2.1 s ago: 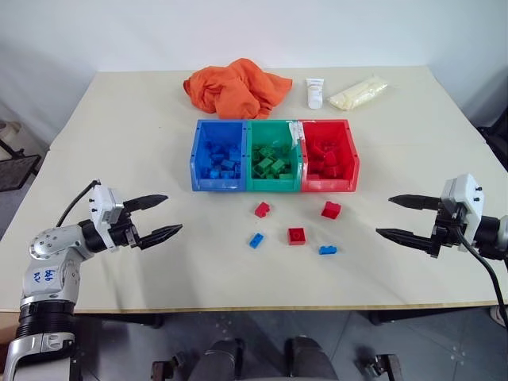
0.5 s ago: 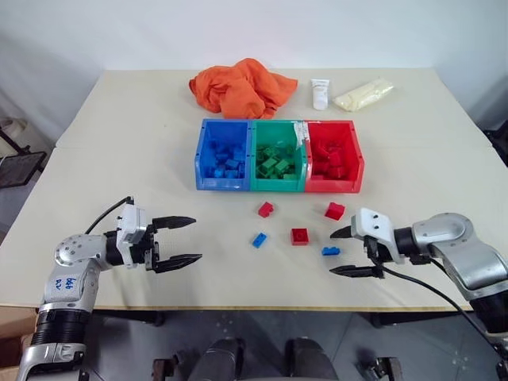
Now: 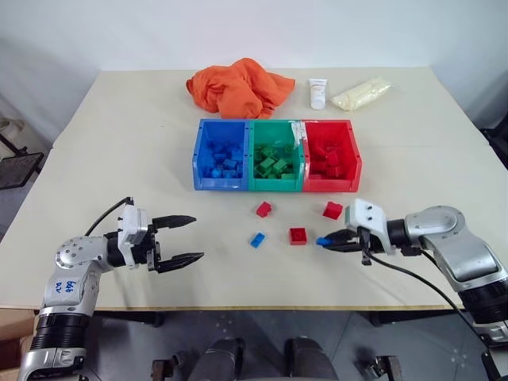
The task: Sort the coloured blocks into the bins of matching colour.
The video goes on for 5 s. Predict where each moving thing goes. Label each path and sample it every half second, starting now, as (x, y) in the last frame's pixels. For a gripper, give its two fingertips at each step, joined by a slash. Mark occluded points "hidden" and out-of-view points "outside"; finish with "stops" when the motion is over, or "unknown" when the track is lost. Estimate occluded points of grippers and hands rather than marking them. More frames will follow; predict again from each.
small blue block: (324, 241) (268, 155) (206, 146) (200, 160) (203, 159) (209, 158) stops
red block: (333, 210) (326, 209) (318, 208) (316, 207) (319, 207) (324, 209) (326, 202) (325, 167) (323, 141) (324, 150) (324, 158)
square red block: (298, 236) (292, 236) (286, 235) (283, 235) (286, 235) (290, 235) stops
small red block: (264, 210) (257, 210) (252, 210) (248, 210) (251, 210) (255, 210) stops
small blue block: (257, 240) (252, 240) (247, 241) (243, 242) (246, 240) (250, 240) stops
left gripper: (197, 219)/(205, 254) (189, 206)/(199, 240) (190, 204)/(201, 238) (190, 199)/(201, 234) (193, 199)/(203, 234) (194, 200)/(203, 235) (195, 201)/(204, 236) stops
right gripper: (323, 237)/(322, 247) (268, 151)/(266, 162) (212, 135)/(205, 148) (234, 129)/(219, 161) (305, 189)/(299, 225) (323, 195)/(312, 225) (329, 191)/(317, 216) (329, 161)/(316, 179) (332, 141)/(318, 156) (354, 174)/(342, 199) (383, 217)/(374, 252)

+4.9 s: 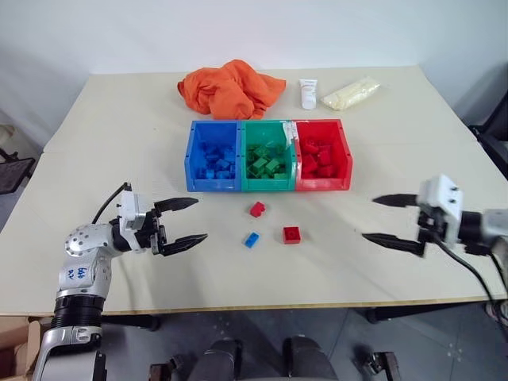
square red block: (291, 235) (292, 234) (293, 234) (303, 198) (319, 150) (321, 160) (327, 166) (326, 166) (325, 165) (321, 166) (319, 165)
small red block: (257, 210) (257, 210) (257, 210) (257, 210) (256, 210) (255, 210) (260, 210) (259, 210) (257, 210) (256, 209) (266, 195)
left gripper: (199, 200)/(208, 235) (195, 204)/(205, 239) (192, 210)/(201, 246) (191, 210)/(201, 246) (195, 206)/(205, 242) (198, 205)/(206, 240) (195, 204)/(202, 239) (193, 203)/(201, 238) (194, 214)/(202, 250) stops
right gripper: (371, 200)/(361, 234) (347, 220)/(341, 248) (303, 224)/(300, 244) (300, 189)/(293, 208) (321, 133)/(306, 157) (333, 144)/(319, 177) (387, 224)/(379, 255) (354, 205)/(344, 236) (271, 198)/(262, 224) (252, 198)/(241, 221) (262, 188)/(255, 202)

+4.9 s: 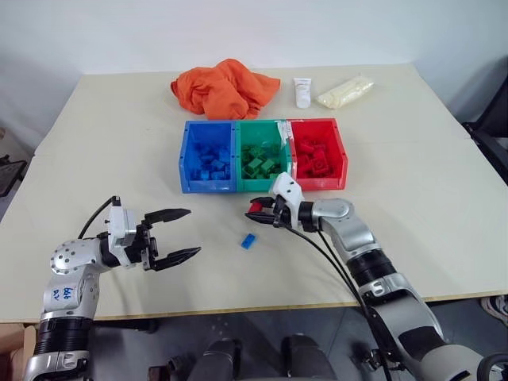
small blue block: (206, 159) (207, 159) (208, 158) (208, 158) (214, 157) stops
red block: (318, 157) (320, 157) (321, 158) (322, 158) (327, 158) stops
small red block: (256, 208) (310, 144) (315, 150) (317, 153) (323, 154) stops
small blue block: (248, 240) (248, 240) (249, 241) (250, 240) (254, 240) (255, 240) (255, 240) (253, 235) (244, 205) (219, 144) (217, 155)
left gripper: (191, 211)/(202, 248) (195, 207)/(205, 243) (200, 204)/(209, 239) (194, 208)/(203, 243) (153, 241)/(164, 277) (211, 231)/(220, 269) (252, 224)/(259, 258) (256, 226)/(261, 244) (247, 201)/(251, 209) (215, 137)/(225, 147) (208, 138)/(228, 159)
right gripper: (250, 201)/(245, 214) (311, 137)/(298, 152) (323, 147)/(310, 173) (335, 168)/(328, 203) (354, 185)/(351, 220) (350, 190)/(347, 226) (351, 193)/(345, 229) (353, 193)/(346, 228) (355, 191)/(346, 226) (359, 180)/(348, 215) (366, 162)/(351, 198)

